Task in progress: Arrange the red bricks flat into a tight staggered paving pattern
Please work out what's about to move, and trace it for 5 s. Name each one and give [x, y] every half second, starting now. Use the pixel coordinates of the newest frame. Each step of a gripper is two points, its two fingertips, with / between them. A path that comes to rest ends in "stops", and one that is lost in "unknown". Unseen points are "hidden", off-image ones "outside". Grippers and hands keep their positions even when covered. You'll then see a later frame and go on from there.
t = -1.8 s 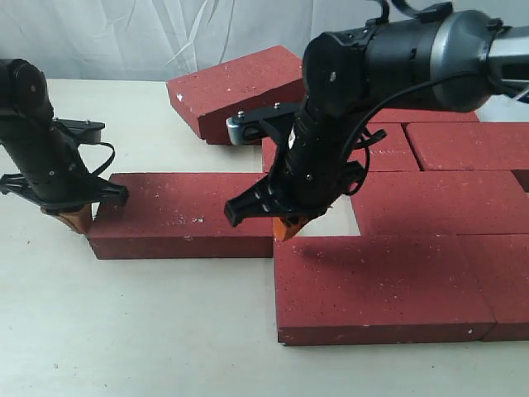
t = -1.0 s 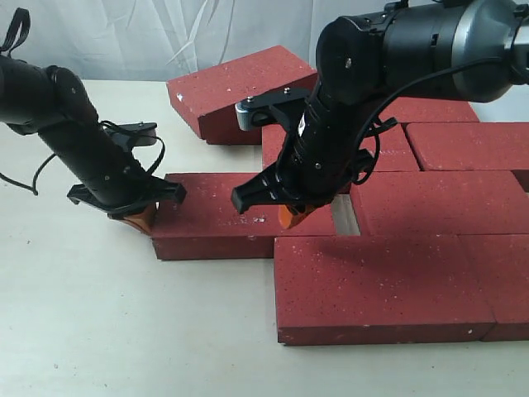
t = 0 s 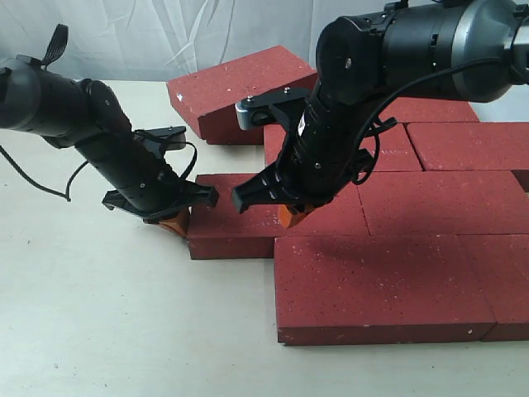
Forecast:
robot's left gripper: [192, 236]/[193, 236] [192, 235]/[192, 235] [141, 208]/[141, 208] [184, 145]/[184, 145] [242, 139]/[242, 139] [265, 159]/[266, 159] [265, 162]/[265, 162] [229, 142]/[229, 142] [175, 82]/[175, 82] [135, 70]/[135, 70] [144, 74]/[144, 74]
robot's right gripper: [283, 226]/[283, 226] [280, 223]/[280, 223] [282, 222]/[282, 222] [357, 187]/[357, 187] [388, 175]/[388, 175] [387, 172]/[387, 172] [387, 172]/[387, 172] [358, 164]/[358, 164] [342, 137]/[342, 137] [322, 74]/[322, 74] [331, 48]/[331, 48]

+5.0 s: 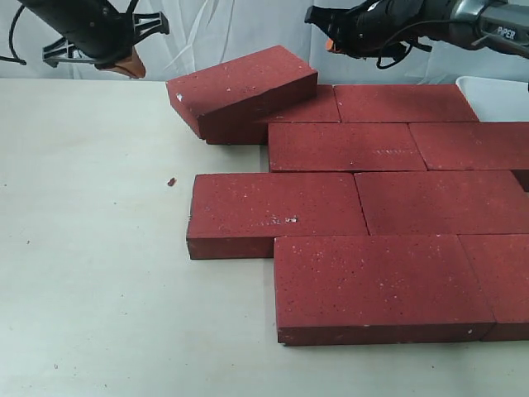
red brick with chipped edge: [242, 92] [242, 92] [239, 88] [234, 85] [221, 99] [204, 133] [203, 134] [196, 139] [182, 148] [174, 152] [174, 152]
robot's left gripper: [144, 74]/[144, 74] [161, 104]/[161, 104] [175, 107]/[175, 106] [163, 101]/[163, 101] [145, 111]/[145, 111] [98, 153]/[99, 153] [113, 146]/[113, 146] [127, 162]/[127, 162] [104, 162]/[104, 162] [103, 164]/[103, 164] [93, 166]/[93, 166]
robot's right gripper: [331, 48]/[331, 48] [324, 63]/[324, 63] [316, 74]/[316, 74] [305, 92]/[305, 92] [300, 96]/[300, 96] [277, 126]/[277, 126] [287, 115]/[287, 115] [271, 127]/[271, 127] [250, 134]/[250, 134] [263, 148]/[263, 148] [270, 120]/[270, 120]

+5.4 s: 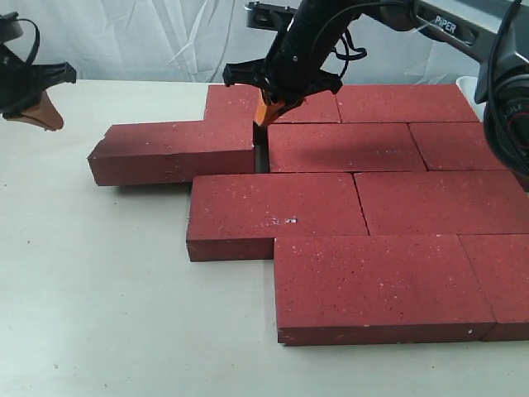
red brick with chipped edge: [174, 152] [174, 152] [177, 158] [177, 158] [186, 158] stops
robot's left gripper: [61, 125]/[61, 125] [81, 129]/[81, 129] [83, 151]/[83, 151] [75, 139]/[75, 139] [108, 165]/[108, 165] [121, 175]/[121, 175] [93, 154]/[93, 154] [93, 155]/[93, 155] [98, 169]/[98, 169] [97, 156]/[97, 156] [72, 146]/[72, 146]
robot's right gripper: [258, 124]/[258, 124] [204, 136]/[204, 136] [201, 162]/[201, 162] [215, 147]/[215, 147] [246, 137]/[246, 137] [247, 138]/[247, 138] [249, 159]/[249, 159] [248, 157]/[248, 157] [247, 162]/[247, 162] [245, 119]/[245, 119] [216, 99]/[216, 99]

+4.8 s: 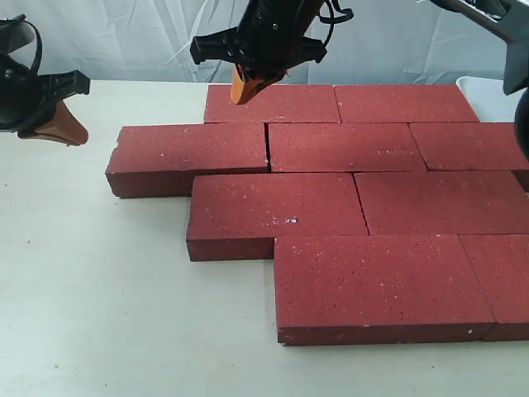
robot's left gripper: [86, 138]/[86, 138] [45, 147]/[45, 146] [24, 151]/[25, 151] [71, 148]/[72, 148] [52, 149]/[53, 149] [39, 153]/[40, 153] stops
robot's right gripper: [234, 102]/[234, 102] [211, 106]/[211, 106] [272, 150]/[272, 150] [397, 135]/[397, 135] [499, 119]/[499, 119] [484, 198]/[484, 198] outside outside outside outside outside

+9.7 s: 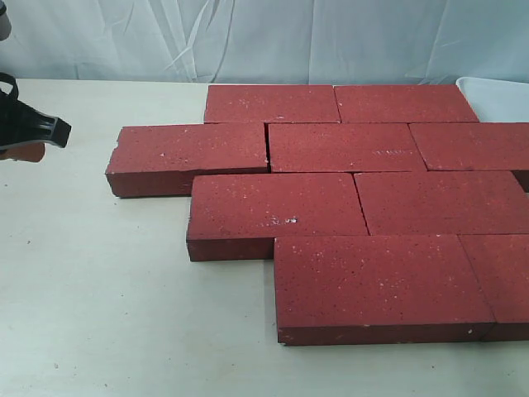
robot's left gripper: [38, 153]/[39, 153] [38, 153]/[39, 153] [38, 153]/[39, 153] [38, 153]/[39, 153] [39, 143]/[39, 143] [32, 181]/[32, 181] outside outside stops

